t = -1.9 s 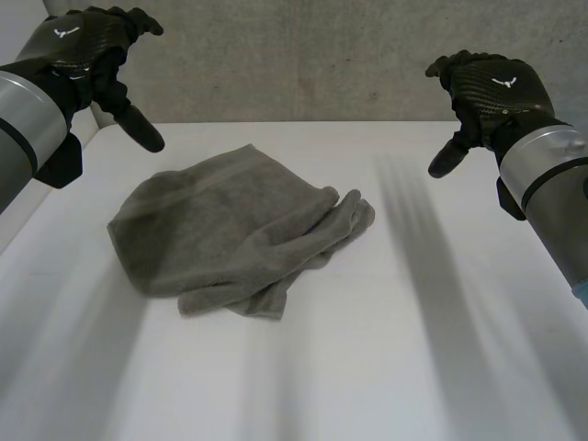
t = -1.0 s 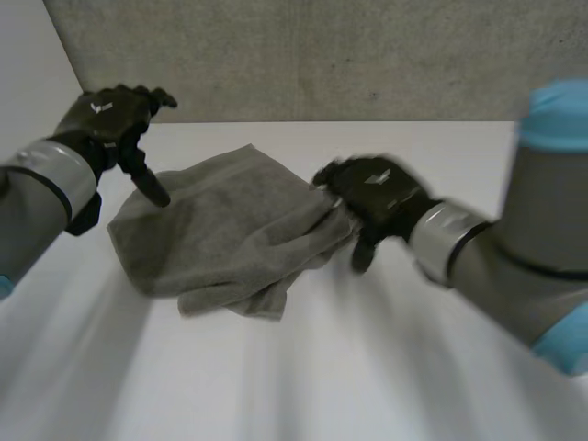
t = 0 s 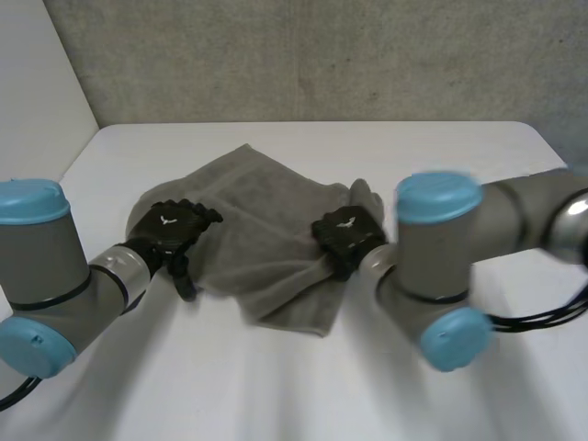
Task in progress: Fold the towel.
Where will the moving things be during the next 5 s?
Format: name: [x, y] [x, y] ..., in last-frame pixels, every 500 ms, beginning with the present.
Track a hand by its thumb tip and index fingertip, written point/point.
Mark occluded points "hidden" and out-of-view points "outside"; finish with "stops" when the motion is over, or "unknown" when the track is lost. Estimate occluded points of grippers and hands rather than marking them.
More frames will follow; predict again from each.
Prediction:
gray towel: [259, 237] [354, 264] [361, 265] [362, 266] [363, 266] [338, 262] [308, 259] [292, 259] [292, 255] [300, 265] [311, 278]
left hand: [190, 298]/[220, 220] [213, 307]/[250, 227] [226, 324]/[261, 261] [221, 323]/[252, 266] [221, 302]/[247, 264] [170, 268]/[186, 240] [118, 241]/[125, 218] [119, 253]/[129, 223] [131, 255]/[142, 226] [151, 252]/[162, 218] [154, 260]/[166, 226]
right hand: [341, 277]/[317, 238] [491, 252]/[462, 230] [478, 301]/[441, 227] [472, 327]/[433, 245] [473, 323]/[430, 250] [482, 323]/[442, 243] [480, 333]/[441, 245] [432, 356]/[388, 278] [413, 311]/[381, 274] [412, 293]/[366, 259] [403, 304]/[362, 221]

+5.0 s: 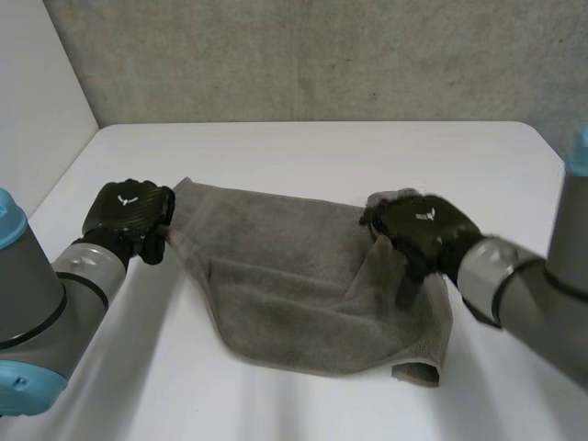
gray towel: [311, 278] [311, 278] [312, 267] [318, 270] [325, 273] [326, 274] [325, 274] [325, 273] [328, 274] [328, 274] [313, 236]
left hand: [154, 260]/[166, 226] [153, 261]/[165, 227] [151, 261]/[163, 227] [151, 244]/[162, 210] [151, 226]/[161, 194] [156, 226]/[166, 194] [164, 237]/[174, 205] [165, 241]/[176, 208] [165, 243]/[176, 210] [166, 245]/[178, 213] [131, 182]/[144, 142]
right hand: [403, 304]/[362, 221] [420, 382]/[379, 289] [453, 338]/[434, 296] [466, 303]/[442, 266] [478, 268]/[451, 237] [473, 300]/[440, 251] [456, 375]/[416, 295] [464, 363]/[434, 292] [492, 345]/[466, 280] [499, 336]/[476, 284] [531, 217]/[510, 182]

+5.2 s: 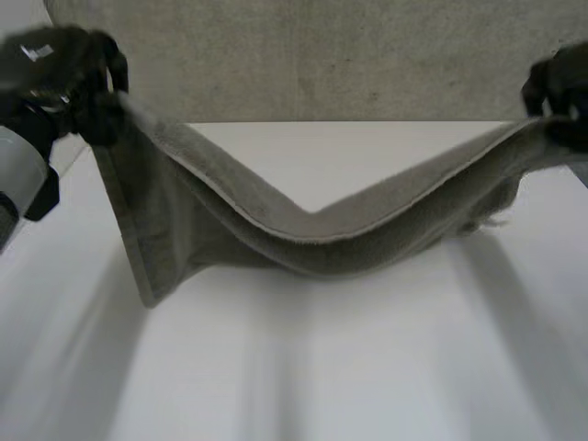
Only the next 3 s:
gray towel: [303, 211] [296, 182] [289, 152] [318, 232] [341, 258] [335, 244] [336, 244]
left hand: [107, 139]/[121, 94] [130, 148]/[143, 111] [153, 158]/[165, 129] [151, 273]/[170, 233] [140, 268]/[157, 232] [171, 227]/[182, 193] [165, 235]/[173, 167]
right hand: [554, 138]/[533, 110] [505, 165]/[479, 132] [457, 193]/[424, 154] [502, 271]/[470, 232] [519, 252]/[486, 219] [486, 219]/[463, 185] [488, 239]/[462, 180]

